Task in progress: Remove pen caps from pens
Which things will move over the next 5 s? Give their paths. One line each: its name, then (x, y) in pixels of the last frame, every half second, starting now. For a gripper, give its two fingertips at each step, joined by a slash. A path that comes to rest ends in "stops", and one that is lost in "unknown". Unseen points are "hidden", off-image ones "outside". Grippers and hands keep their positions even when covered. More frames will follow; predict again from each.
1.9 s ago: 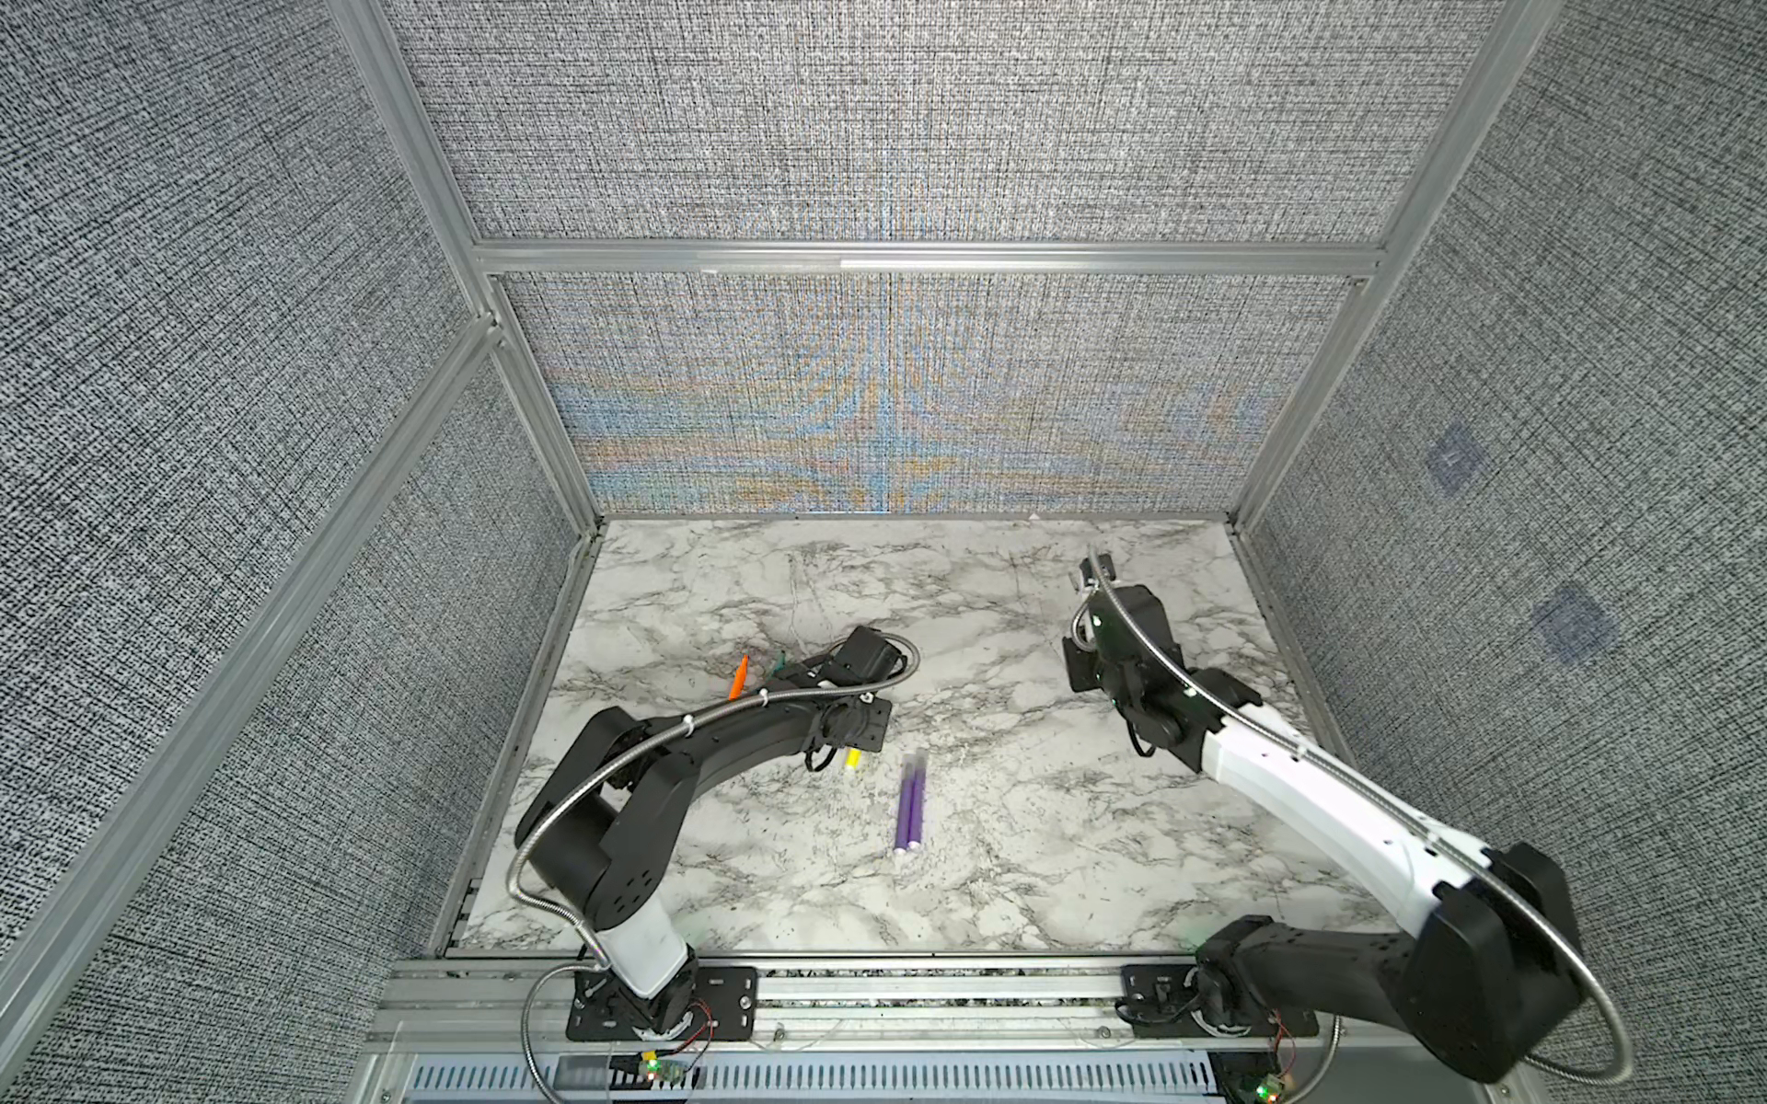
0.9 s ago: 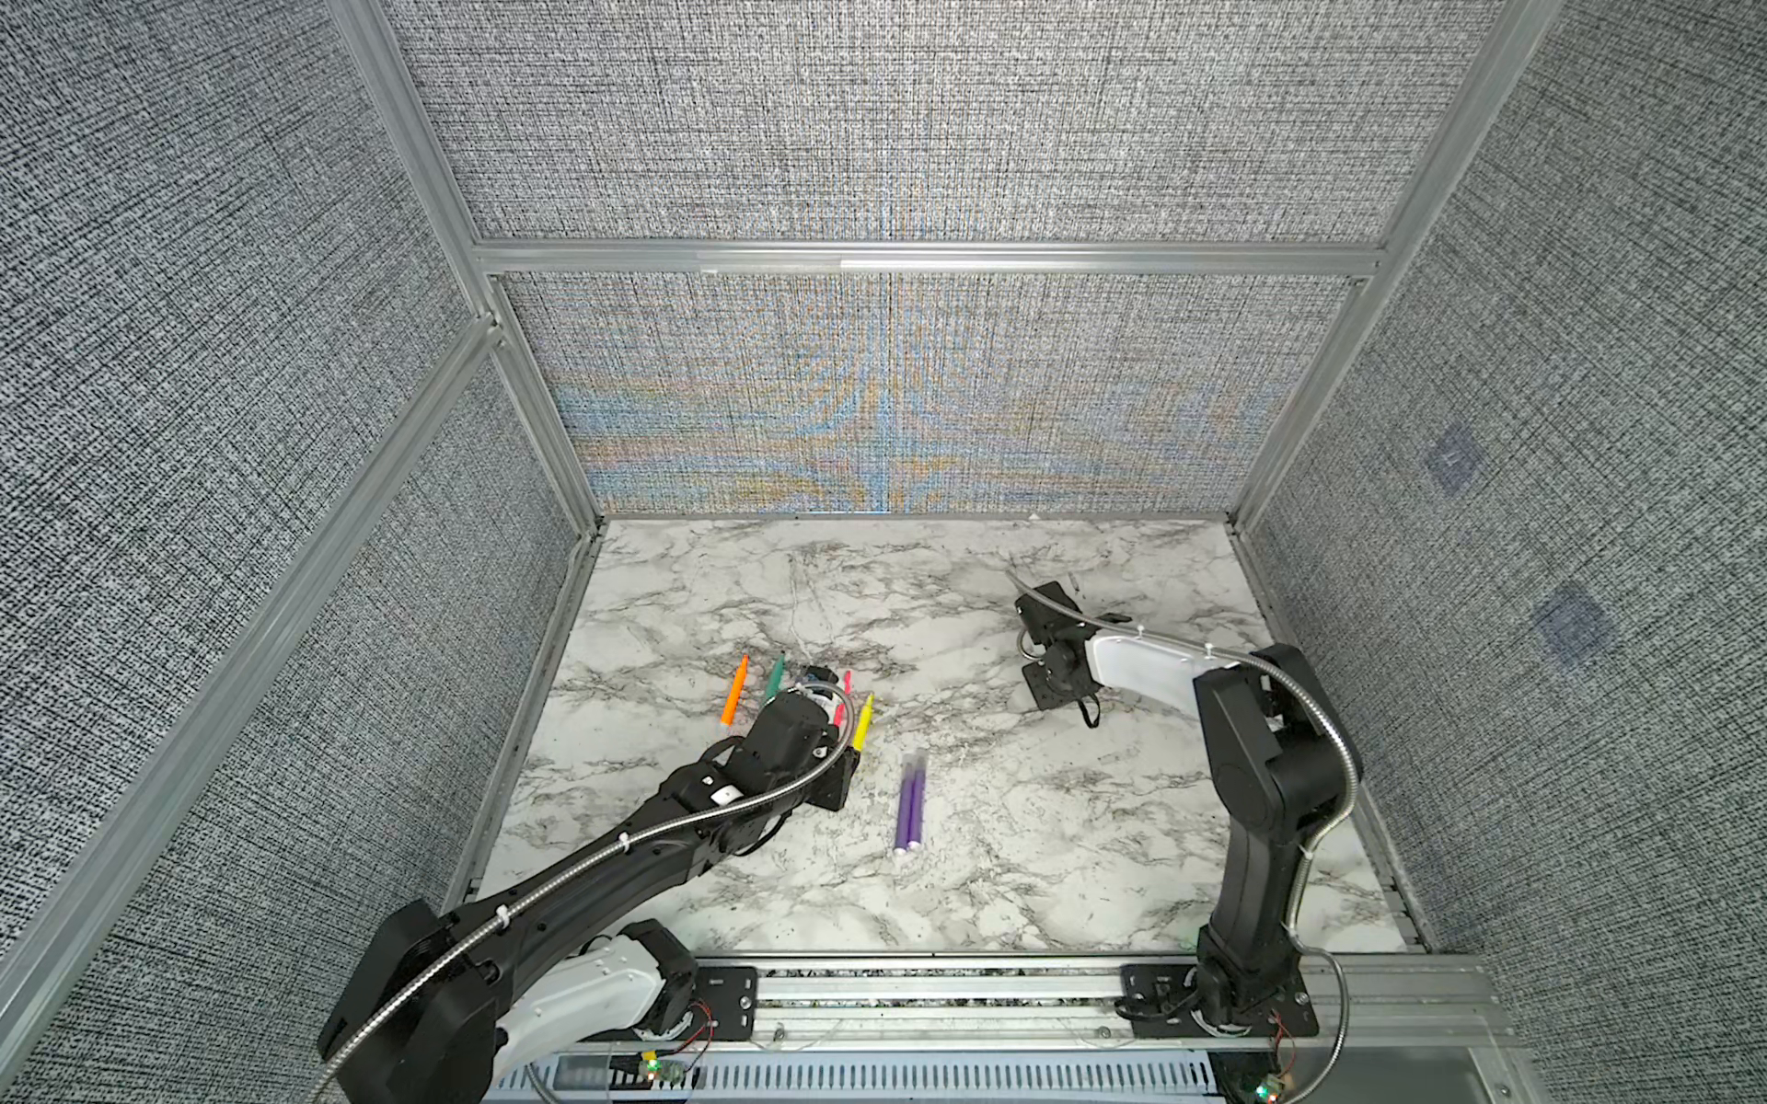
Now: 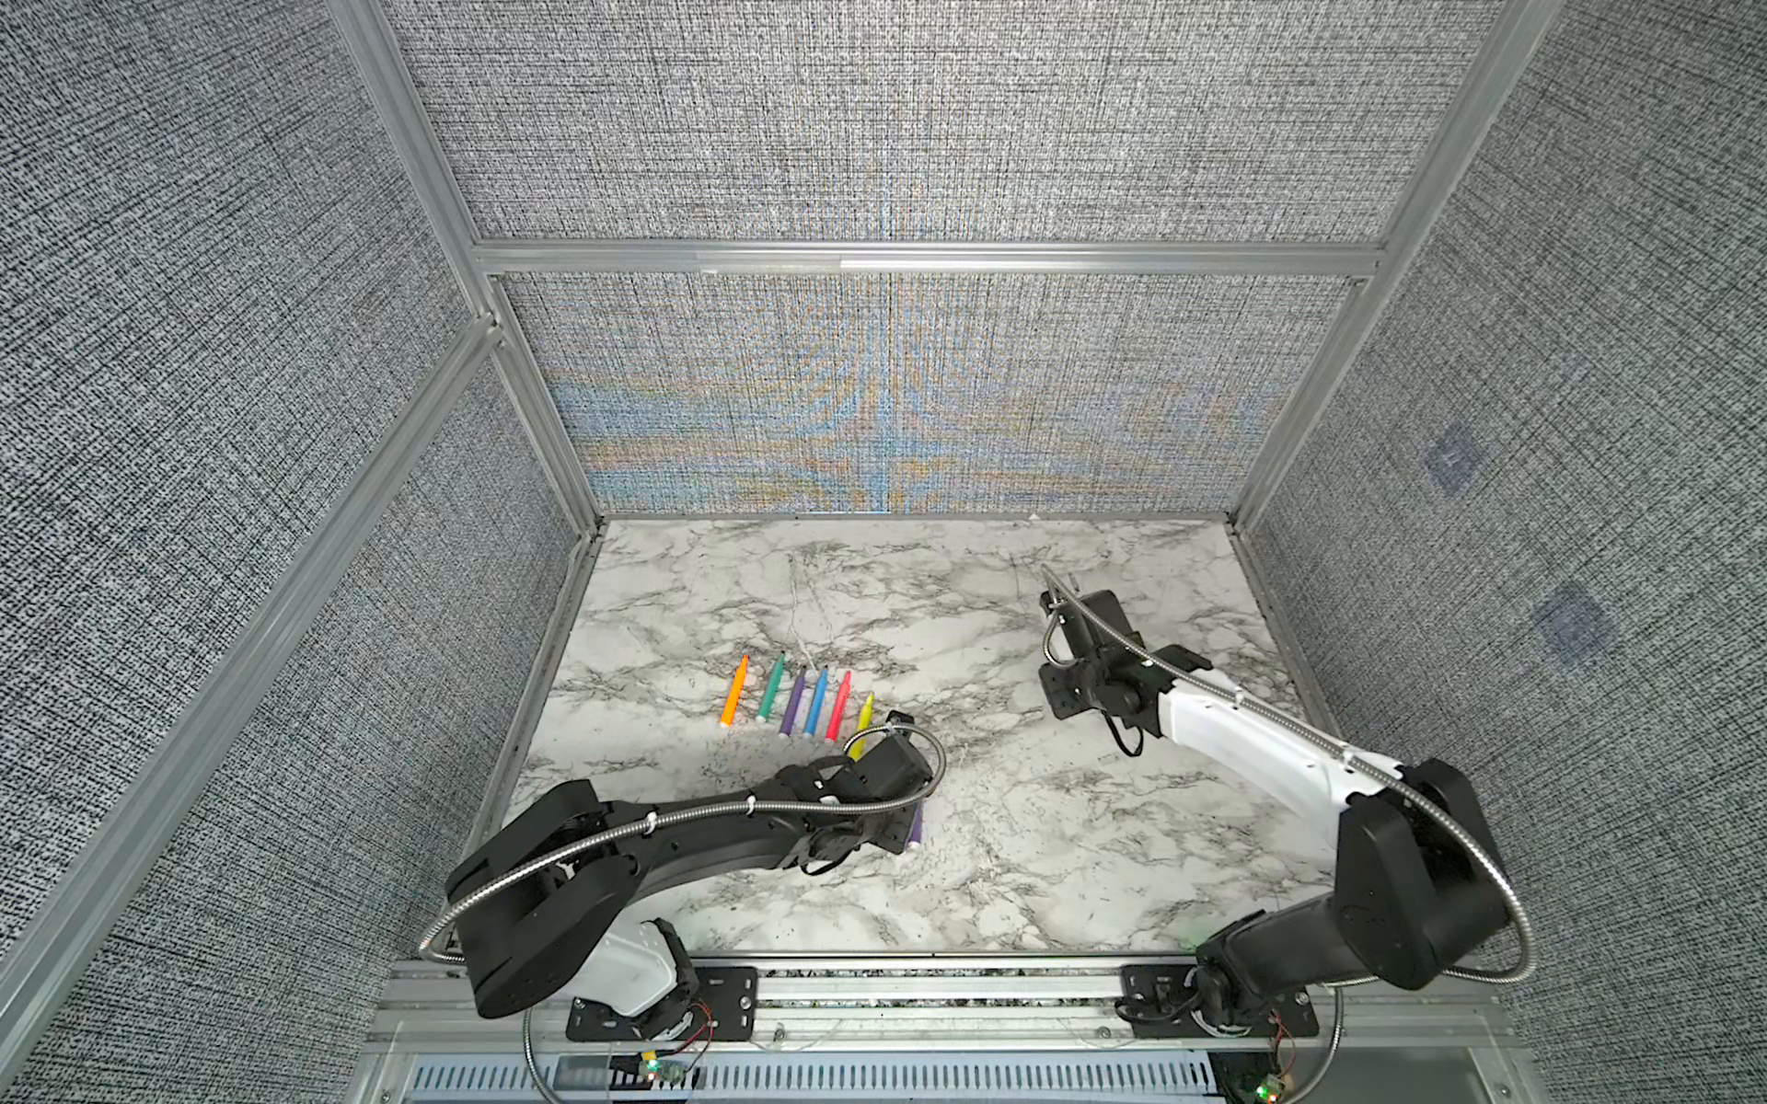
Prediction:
purple pen: hidden hidden hidden hidden (878, 789) (880, 793) (879, 800) (879, 793) (881, 776) (876, 760) (873, 751)
left gripper: (883, 792)/(914, 798) (888, 800)/(914, 805) (893, 805)/(914, 808) (891, 801)/(905, 804) (877, 788)/(893, 791) (876, 782)/(892, 785) (875, 781)/(891, 784) (873, 780)/(889, 783) (873, 778)/(889, 781) (867, 759)/(884, 762) (861, 748)/(886, 752)
right gripper: (1046, 660)/(1074, 649) (1042, 660)/(1070, 649) (1046, 660)/(1073, 649) (1035, 700)/(1064, 686) (963, 739)/(986, 720) (895, 740)/(911, 721) (861, 740)/(870, 726) (867, 677)/(874, 666) (886, 569)/(895, 558) (966, 638)/(974, 630) (1008, 675)/(1016, 669)

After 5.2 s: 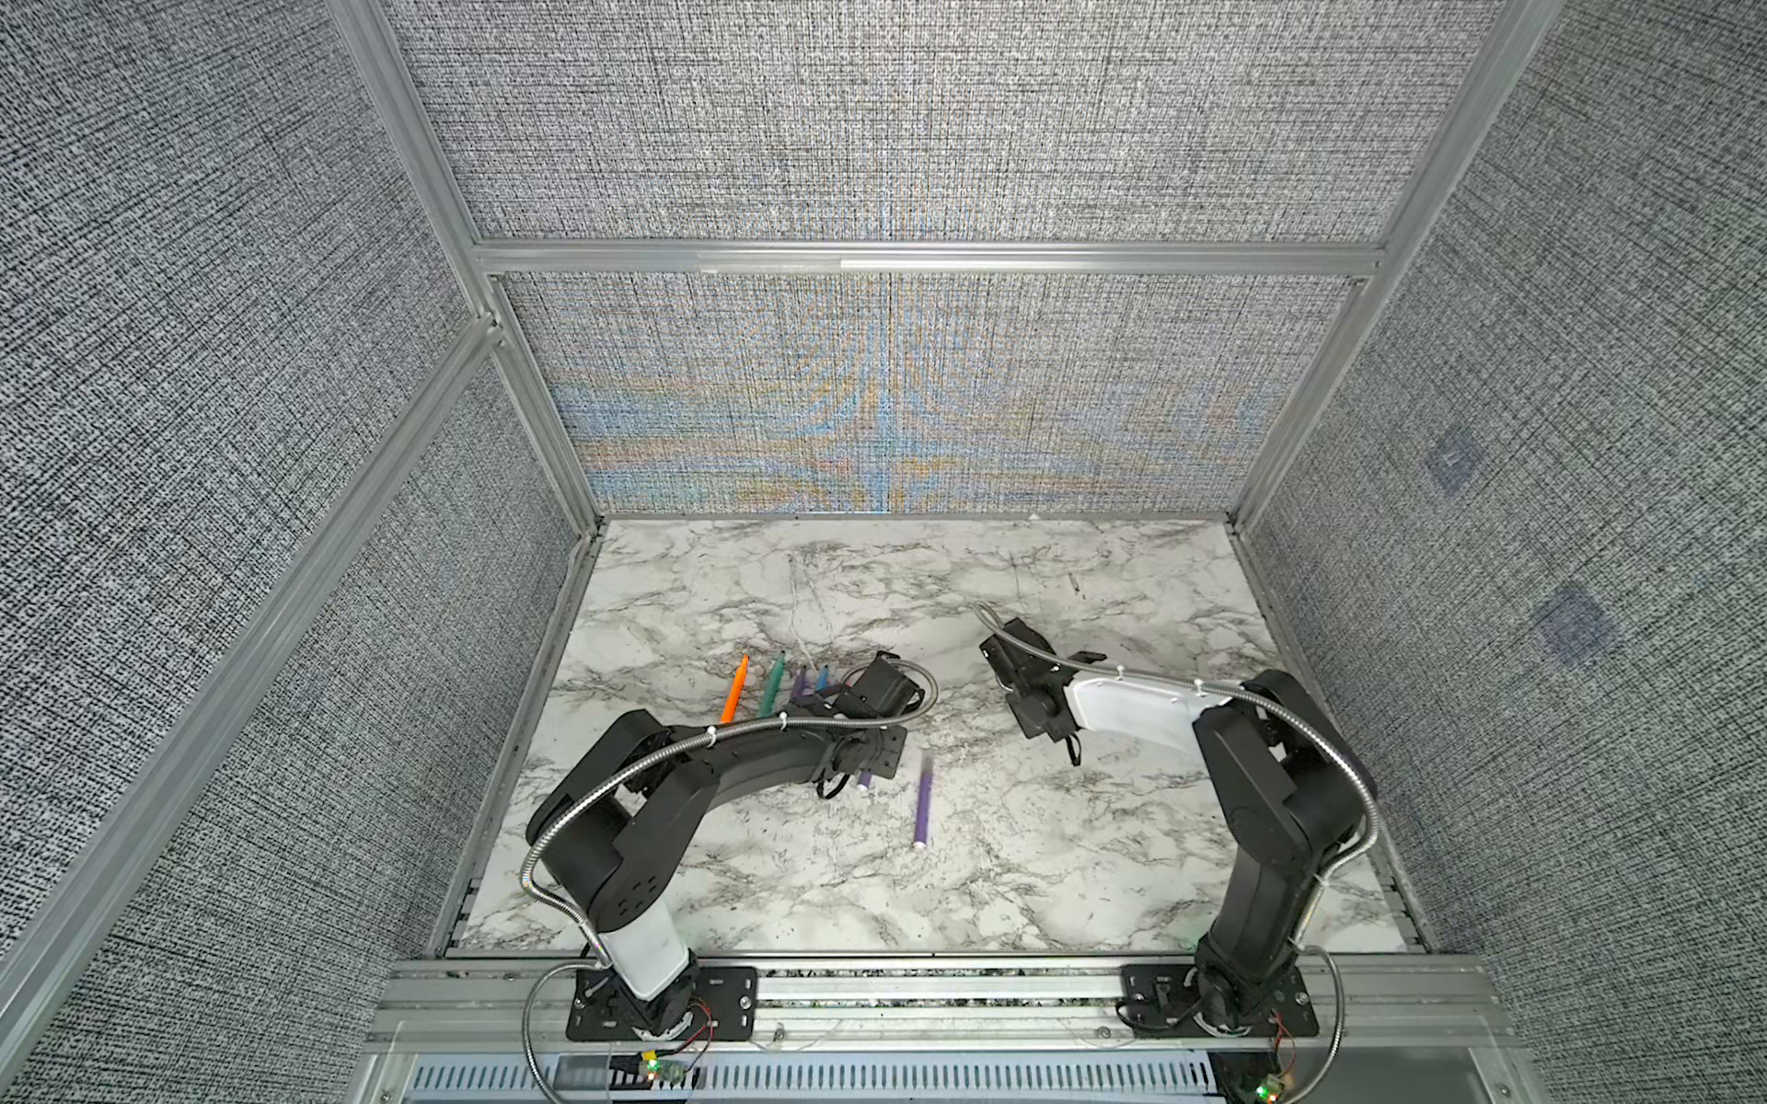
left gripper: (859, 748)/(892, 753) (856, 740)/(892, 748) (882, 769)/(918, 777) (901, 792)/(936, 799) (910, 800)/(936, 805) (914, 805)/(932, 808) (909, 815)/(926, 818) (907, 822)/(924, 826) (922, 808)/(939, 814) (931, 791)/(950, 799) (932, 786)/(950, 794)
right gripper: (1002, 671)/(1011, 665) (1002, 671)/(1019, 662) (1000, 676)/(1022, 664) (1009, 684)/(1034, 671) (1026, 697)/(1052, 682) (1033, 707)/(1060, 691) (1034, 718)/(1064, 702) (1021, 738)/(1061, 719) (982, 751)/(1023, 727) (945, 753)/(960, 732) (932, 753)/(943, 738)

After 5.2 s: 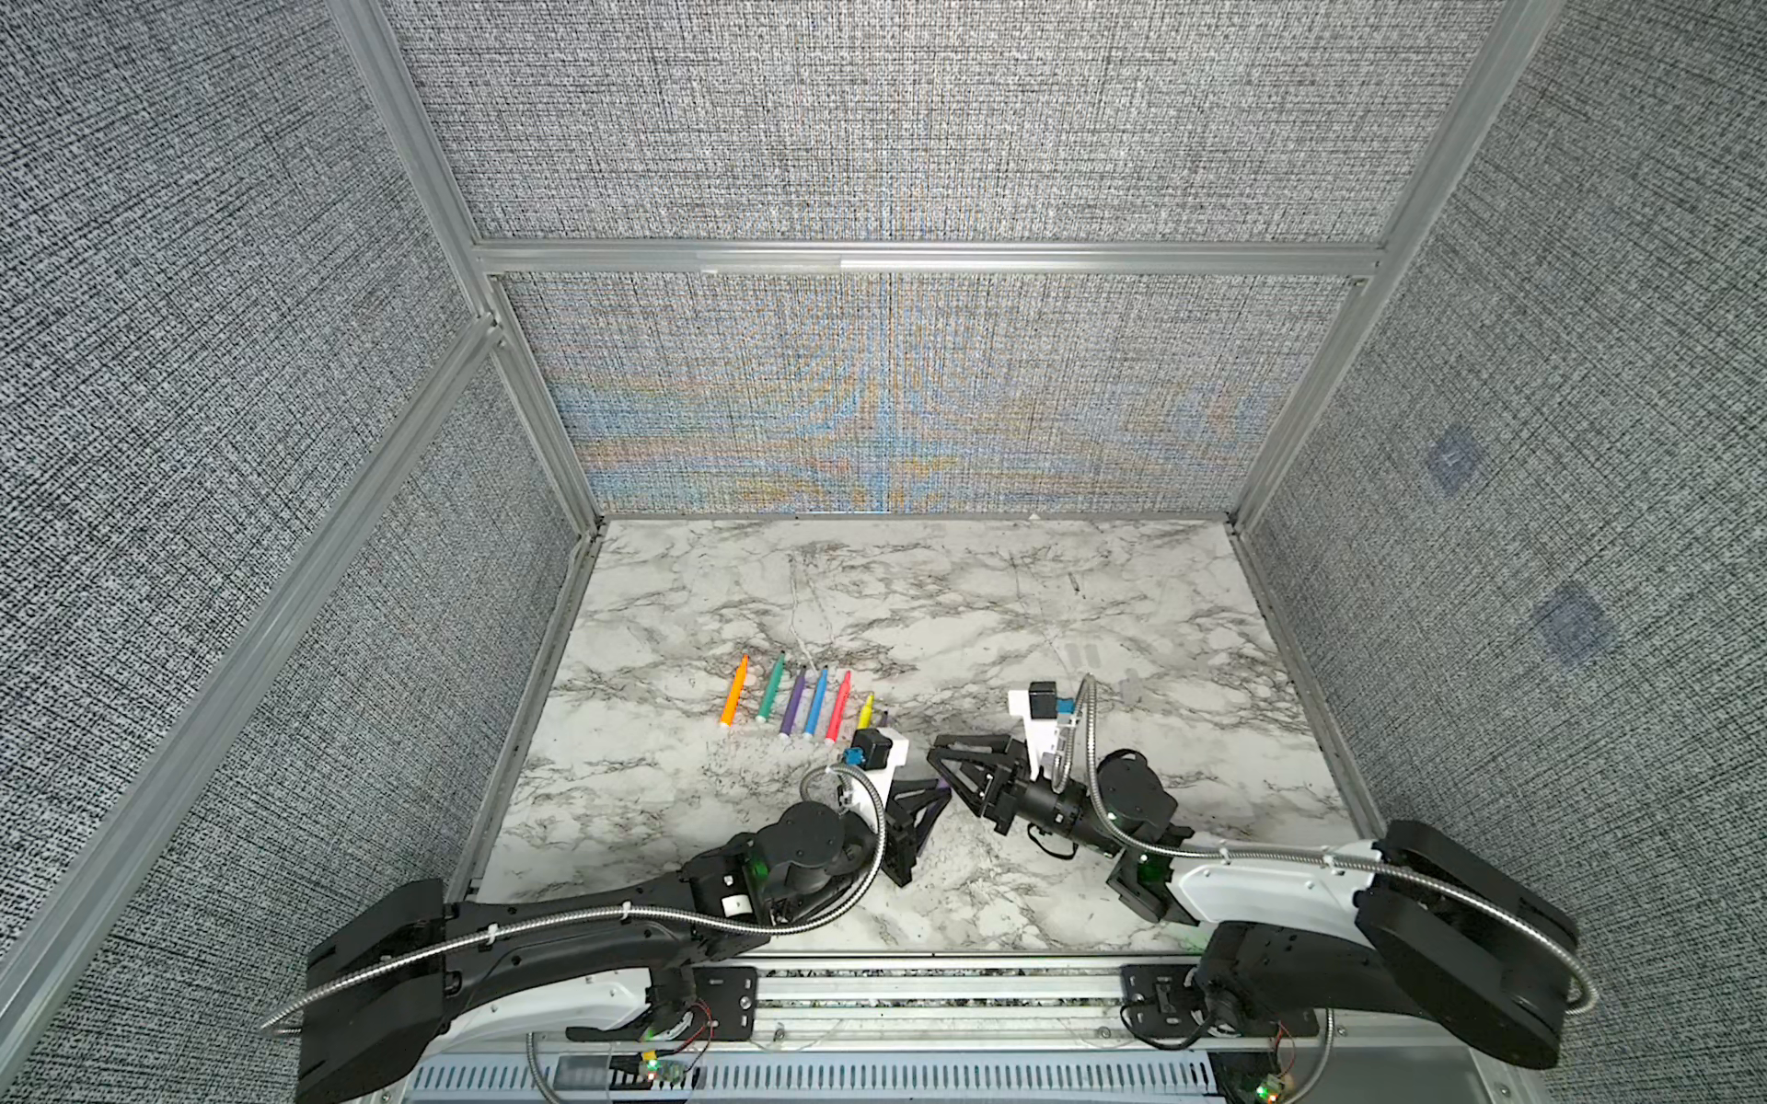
purple pen: (933, 800) (931, 798) (929, 796) (930, 790) (935, 778) (933, 787) hidden hidden hidden hidden (919, 759)
left gripper: (933, 784)/(950, 792) (933, 789)/(952, 796) (933, 794)/(954, 801) (935, 798)/(957, 804) (940, 798)/(963, 806) (928, 795)/(948, 802) (916, 767)/(933, 772) (909, 761)/(931, 767) (892, 756)/(926, 767) (858, 749)/(900, 766) (824, 741)/(875, 765)
right gripper: (928, 753)/(936, 740) (931, 746)/(938, 733) (934, 739)/(940, 727) (939, 724)/(946, 713) (948, 698)/(956, 687) (996, 666)/(1007, 655) (1073, 682)/(1088, 672) (1136, 686)/(1154, 680) (1147, 683)/(1165, 679) (1115, 679)/(1131, 673) (1083, 674)/(1097, 666)

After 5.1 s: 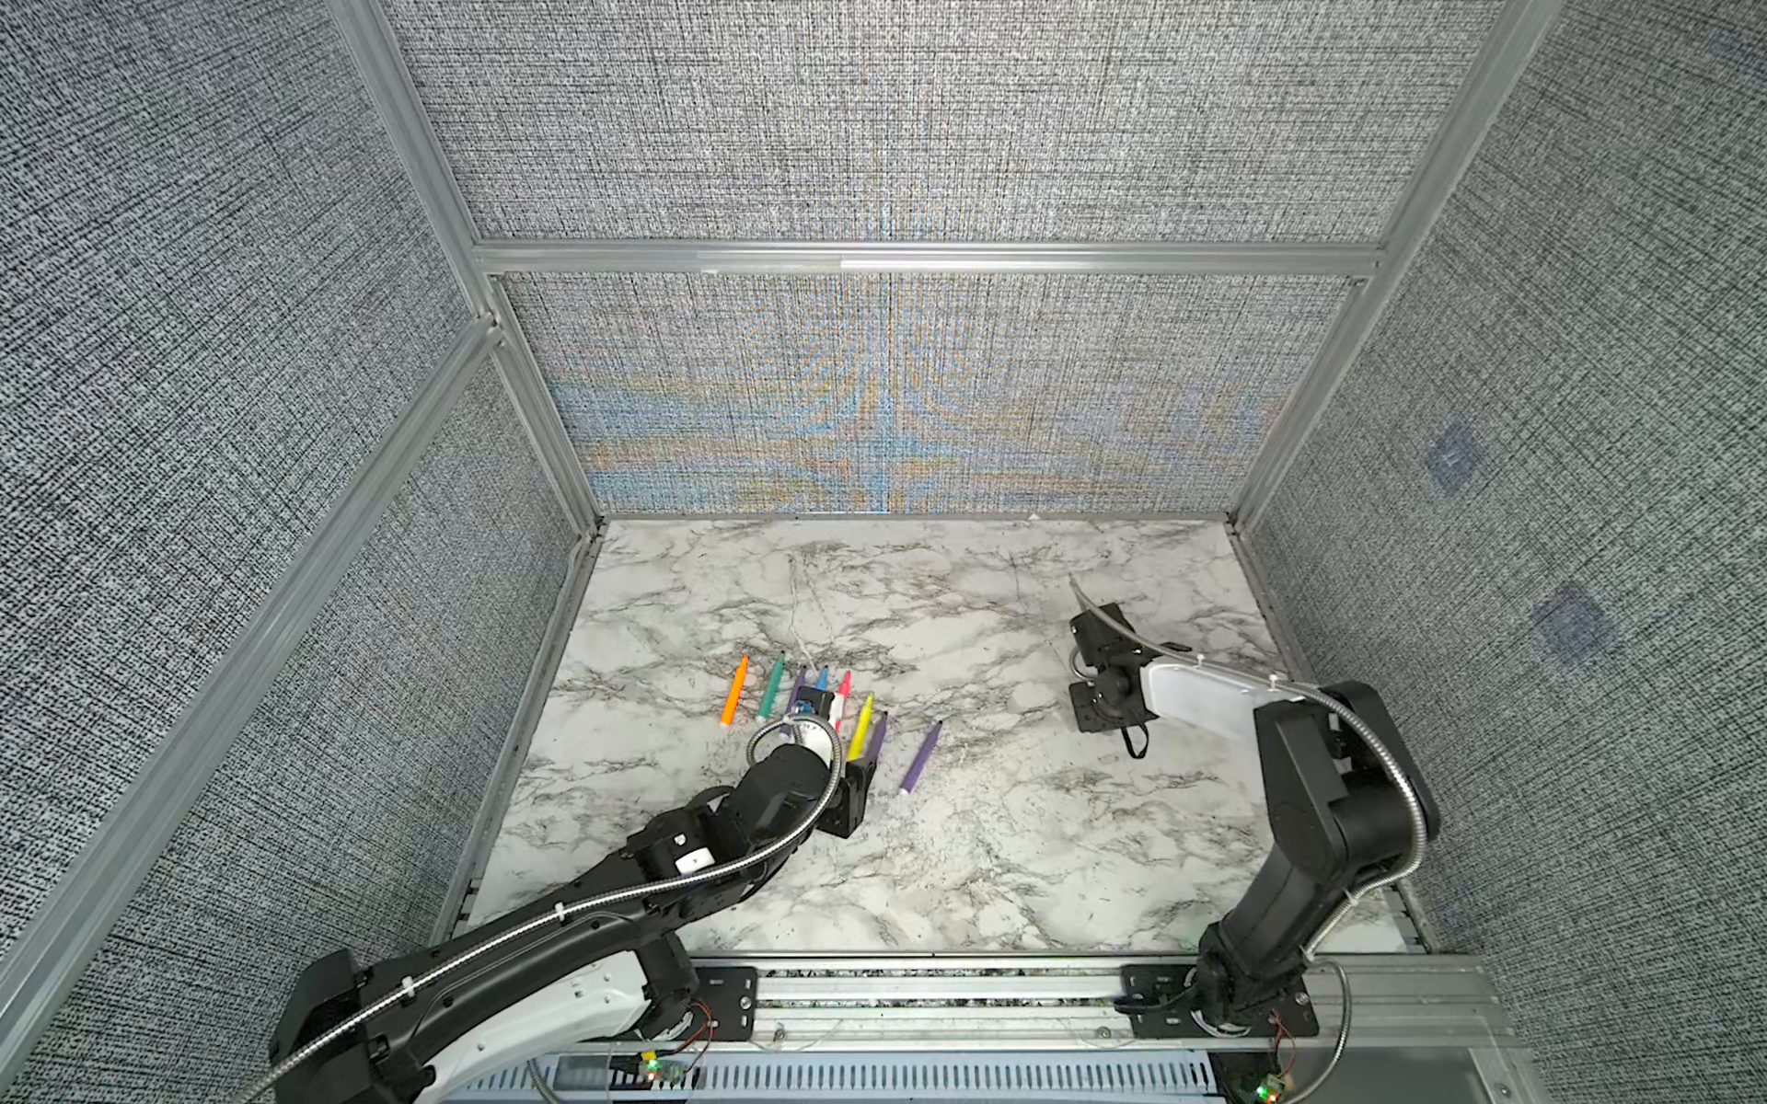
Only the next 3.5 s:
left gripper: (817, 740)/(870, 765) (723, 676)/(784, 679) (643, 687)/(732, 682) (632, 649)/(721, 640) stops
right gripper: (1077, 673)/(1091, 665) (1082, 673)/(1110, 660) (1171, 660)/(1242, 649) (1154, 676)/(1229, 665) (1138, 668)/(1212, 653) (1121, 660)/(1196, 640) stops

